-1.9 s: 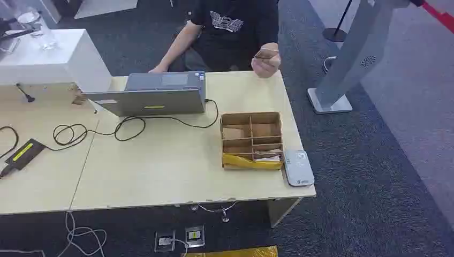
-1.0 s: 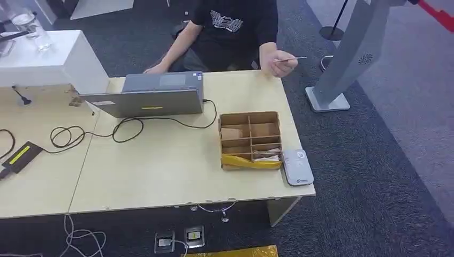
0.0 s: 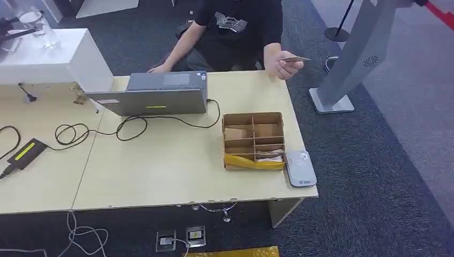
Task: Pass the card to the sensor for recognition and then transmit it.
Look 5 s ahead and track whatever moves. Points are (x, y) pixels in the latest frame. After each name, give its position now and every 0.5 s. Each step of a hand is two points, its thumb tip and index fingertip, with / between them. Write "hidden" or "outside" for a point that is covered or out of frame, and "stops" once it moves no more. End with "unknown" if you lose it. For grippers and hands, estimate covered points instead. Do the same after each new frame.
tan printed card: (294, 60) (301, 64) (314, 91) (305, 104) (303, 112) (301, 121) (305, 128) (310, 141) (316, 154) (320, 162) (323, 158)
human hand on the left: (160, 72)/(149, 73) (168, 73)/(158, 75) (170, 73)/(161, 76) stops
human hand on the right: (292, 58)/(302, 64) (299, 60)/(306, 67) (311, 85)/(317, 91) (304, 97)/(311, 102) (303, 106)/(310, 109) (302, 114)/(309, 116) (292, 72)/(300, 77) (267, 38)/(268, 39) (242, 4)/(236, 1) (243, 5)/(239, 1) (244, 4)/(240, 0)
robot hand: outside (437, 122)/(448, 75) (357, 111)/(359, 77) (317, 118)/(314, 90) (309, 121)/(308, 102) (302, 125)/(302, 114) (302, 131)/(306, 116) (306, 144)/(311, 130) (311, 158)/(316, 144) (316, 165)/(320, 152) (319, 161)/(322, 149)

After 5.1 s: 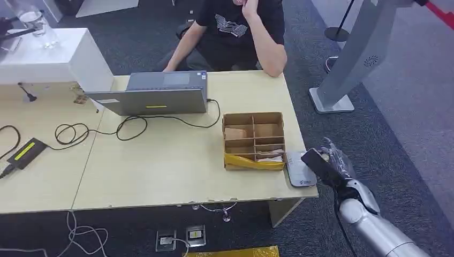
tan printed card: (323, 158) (328, 130) (302, 111) (286, 114) (273, 106) (250, 85) (236, 76) (229, 69) (228, 71) (227, 76) (227, 80)
human hand on the right: (244, 4)/(240, 0) (245, 5)/(242, 0) (244, 36)/(255, 45) (259, 91)/(275, 103) (258, 90)/(268, 103) (249, 73)/(250, 82) (237, 73)/(236, 79) (229, 66)/(226, 78) (225, 60)/(223, 78) (221, 66)/(221, 78) (219, 69)/(219, 80)
robot hand: (320, 160)/(322, 148) (323, 132)/(328, 119) (295, 114)/(302, 101) (280, 117)/(284, 105) (282, 125)/(283, 103) (283, 132)/(284, 100) (284, 144)/(286, 111) (283, 154)/(286, 121) (279, 158)/(282, 127) (274, 160)/(276, 127) (271, 162)/(273, 129)

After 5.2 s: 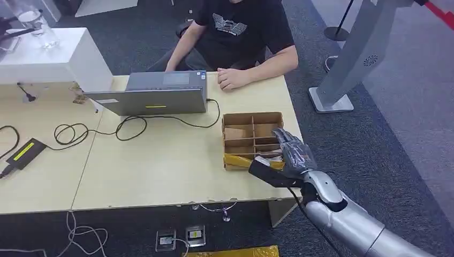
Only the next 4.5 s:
thin pale card: (269, 152) (269, 152) (269, 152) (269, 152) (269, 151) (271, 149) (268, 136) (273, 123) (283, 111) (291, 102)
human hand on the right: (219, 70)/(219, 81) (219, 69)/(217, 79) (218, 71)/(217, 80) (218, 73)/(218, 80) (218, 73)/(219, 80) (218, 73)/(219, 80) (217, 73)/(218, 80) (232, 78)/(235, 85) (258, 86)/(264, 95) (278, 93)/(287, 102)
robot hand: (270, 163)/(273, 131) (269, 165)/(274, 133) (265, 165)/(269, 134) (260, 165)/(264, 135) (264, 159)/(269, 141) (271, 155)/(274, 142) (269, 140)/(271, 125) (275, 126)/(276, 110) (284, 114)/(286, 96) (292, 104)/(294, 85)

